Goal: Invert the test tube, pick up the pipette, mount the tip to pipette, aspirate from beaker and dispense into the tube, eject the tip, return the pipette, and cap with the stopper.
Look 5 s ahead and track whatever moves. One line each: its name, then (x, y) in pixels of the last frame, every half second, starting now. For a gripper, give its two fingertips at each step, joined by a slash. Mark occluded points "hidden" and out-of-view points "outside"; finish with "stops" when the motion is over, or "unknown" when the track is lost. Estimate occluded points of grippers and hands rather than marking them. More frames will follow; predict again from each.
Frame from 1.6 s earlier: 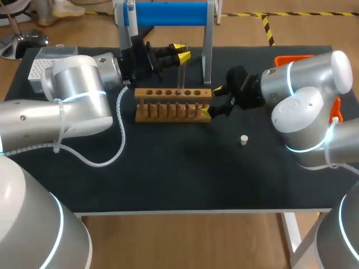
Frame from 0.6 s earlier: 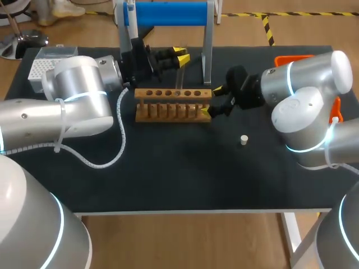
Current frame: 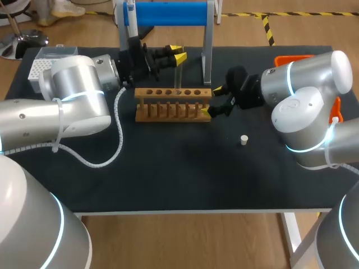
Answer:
clear glass test tube: (179, 68) (178, 70) (177, 72) (178, 74) (178, 76) (178, 80) (178, 83) (177, 85) (177, 86) stops
robot's left gripper: (184, 49)/(186, 53) (182, 53)/(184, 58) (181, 55)/(183, 60) (182, 57)/(183, 61) (184, 59)/(185, 64) (183, 63)/(185, 67) (183, 65)/(184, 69) (181, 67)/(183, 71) (182, 70)/(183, 74) (178, 64)/(184, 77) (161, 50)/(170, 69)

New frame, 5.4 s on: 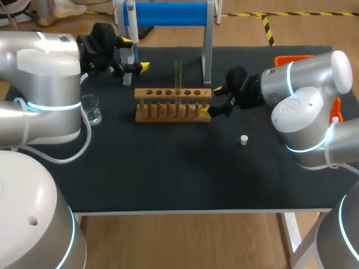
robot's left gripper: (133, 44)/(148, 63) (122, 46)/(139, 64) (59, 46)/(83, 57) (41, 51)/(66, 58) (41, 52)/(67, 59) (41, 52)/(66, 57) (40, 57)/(65, 60) (44, 59)/(62, 61) (48, 60)/(60, 61) (50, 60)/(59, 61) (51, 60)/(56, 60)

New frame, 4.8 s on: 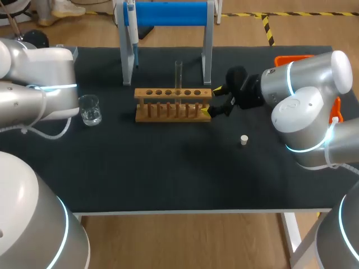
robot's left gripper: (49, 60)/(58, 61) (51, 60)/(56, 60) (52, 61)/(55, 61) (52, 62)/(56, 62) (53, 62)/(55, 62) (52, 59)/(54, 59) (51, 57)/(53, 57) (50, 53)/(51, 54) (48, 51)/(50, 51) (47, 45)/(49, 45) (56, 34)/(58, 34)

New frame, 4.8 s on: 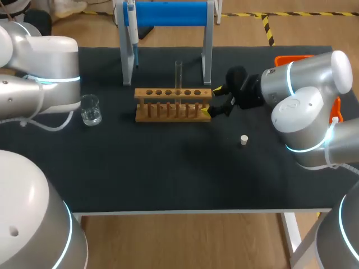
translucent blue pipette tip: hidden hidden (54, 44) (73, 52) (97, 74) (96, 76) (111, 88) (142, 104) (170, 96) (192, 91) (197, 88)
robot's left gripper: (52, 38)/(54, 38) (60, 34)/(62, 35) (52, 35)/(54, 36) (72, 43)/(73, 44) (96, 64)/(97, 66) (95, 65)/(96, 67) (111, 78)/(112, 79) (144, 93)/(145, 95) (170, 89)/(170, 90) (194, 81)/(195, 83) (199, 76)/(200, 77)

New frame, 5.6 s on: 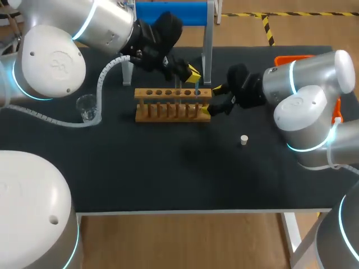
robot's right gripper: (201, 110)/(211, 94) (213, 122)/(216, 101) (228, 115)/(226, 91) (216, 103)/(213, 80) (200, 96)/(197, 73) (191, 90)/(188, 68) (186, 94)/(182, 70) (185, 94)/(180, 71) (184, 90)/(182, 80) (186, 87)/(186, 86) (188, 89)/(187, 88)

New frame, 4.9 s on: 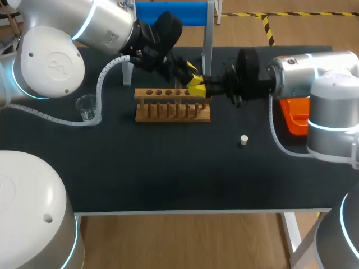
translucent blue pipette tip: (197, 87) (230, 97) (247, 102) (261, 107) (282, 115) (295, 118) (300, 118) stops
robot's left gripper: (197, 73)/(200, 80) (194, 67)/(204, 88) (194, 67)/(204, 88) (194, 67)/(204, 88) (194, 67)/(204, 88) (194, 67)/(204, 88) (194, 67)/(204, 88) (184, 65)/(195, 85) (130, 47)/(144, 65) (116, 40)/(133, 57) (110, 39)/(134, 49)
robot's right gripper: (187, 89)/(186, 87) (214, 98)/(213, 97) (239, 105)/(239, 103) (241, 104)/(240, 103) (279, 123)/(278, 121) (289, 122)/(288, 121) stops

